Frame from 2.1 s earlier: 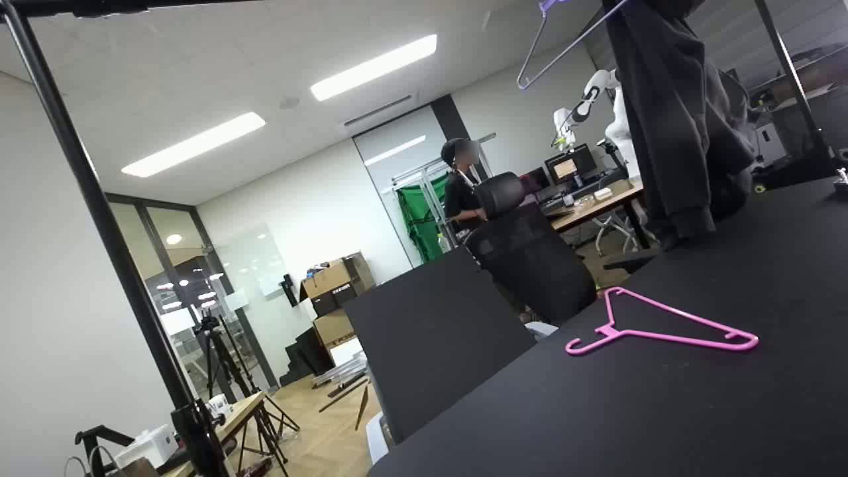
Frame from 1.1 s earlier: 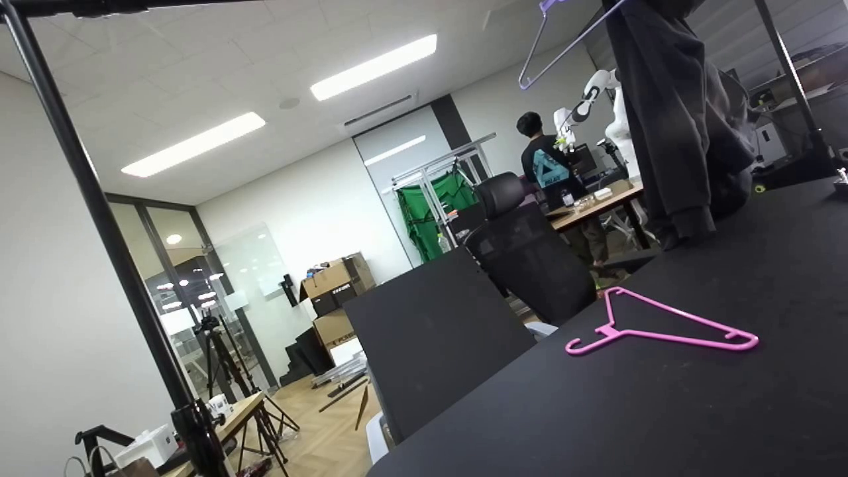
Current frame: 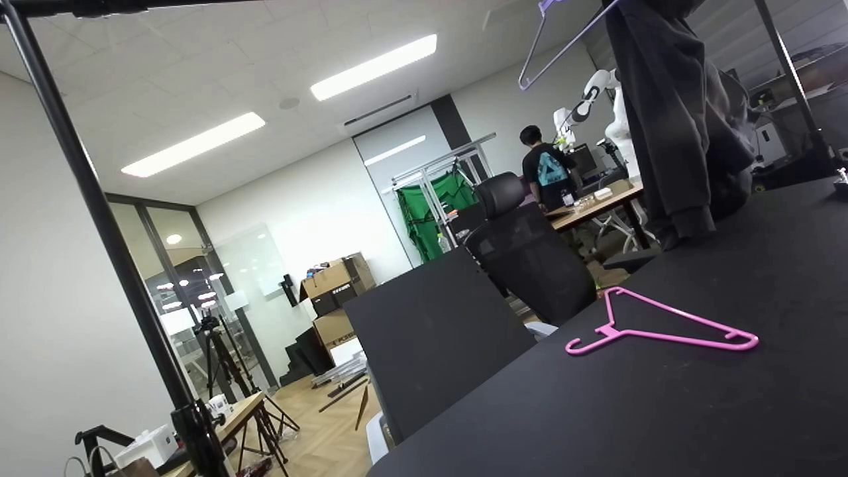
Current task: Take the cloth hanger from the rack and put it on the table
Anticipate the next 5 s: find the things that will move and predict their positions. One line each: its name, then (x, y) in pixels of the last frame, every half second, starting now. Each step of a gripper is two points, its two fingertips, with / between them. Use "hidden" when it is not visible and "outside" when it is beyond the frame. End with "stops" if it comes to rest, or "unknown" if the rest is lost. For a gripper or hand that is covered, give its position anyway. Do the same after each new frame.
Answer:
purple clothes hanger: (566, 29) (567, 29) (568, 29) (566, 29) (566, 28) (566, 28) (566, 28) (566, 28) (566, 26) (568, 22) (577, 12)
gripper: outside outside outside outside outside outside outside outside/(542, 6) outside/(539, 7) outside outside

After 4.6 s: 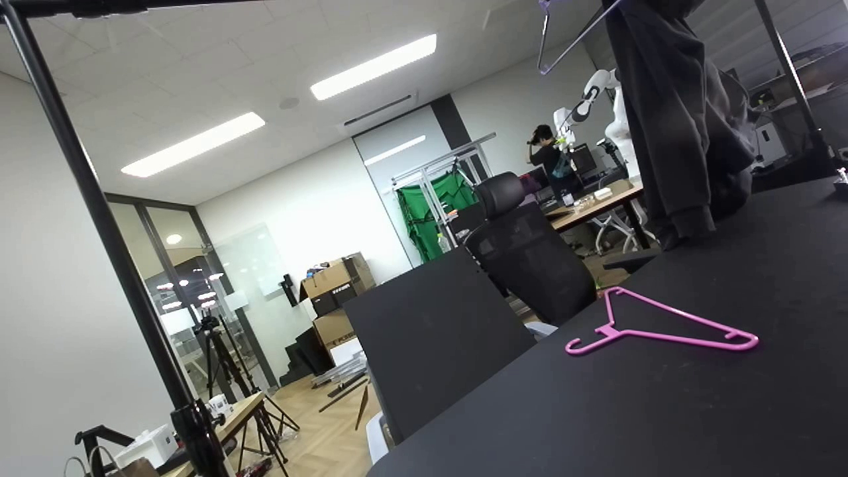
purple clothes hanger: (572, 17) (579, 11) (573, 8) (567, 6) (562, 4) (566, 3) (568, 3) (573, 7) (594, 20) (625, 45) (644, 66)
gripper: outside outside outside outside outside outside outside outside outside (596, 29)/(594, 31) (611, 69)/(609, 71)

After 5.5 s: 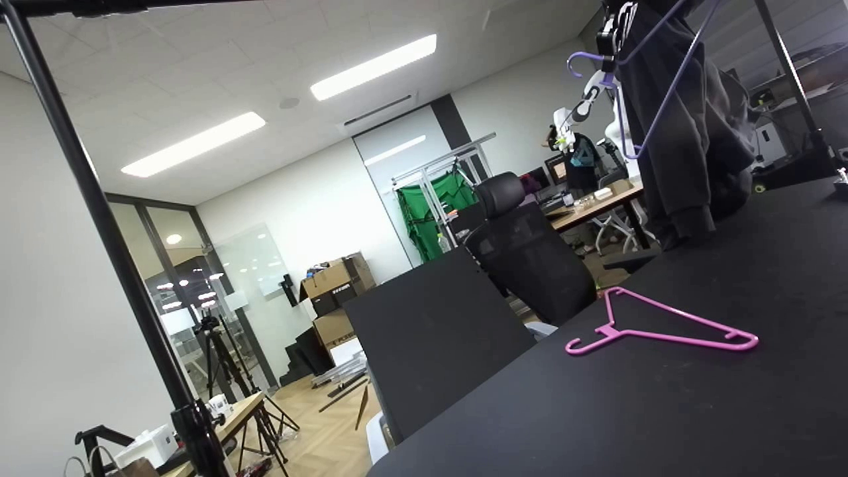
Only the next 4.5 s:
purple clothes hanger: (647, 70) (649, 83) (648, 162) (648, 165) (641, 171) (609, 194) (633, 226) (648, 225) (677, 238) (697, 242)
gripper: (610, 67)/(608, 70) (609, 82)/(608, 85) (608, 154)/(608, 157) (616, 162)/(615, 165) (600, 164)/(600, 167) (561, 187)/(561, 190) (595, 223)/(594, 226) (602, 216)/(601, 220) (643, 236)/(642, 239) (658, 238)/(657, 246)

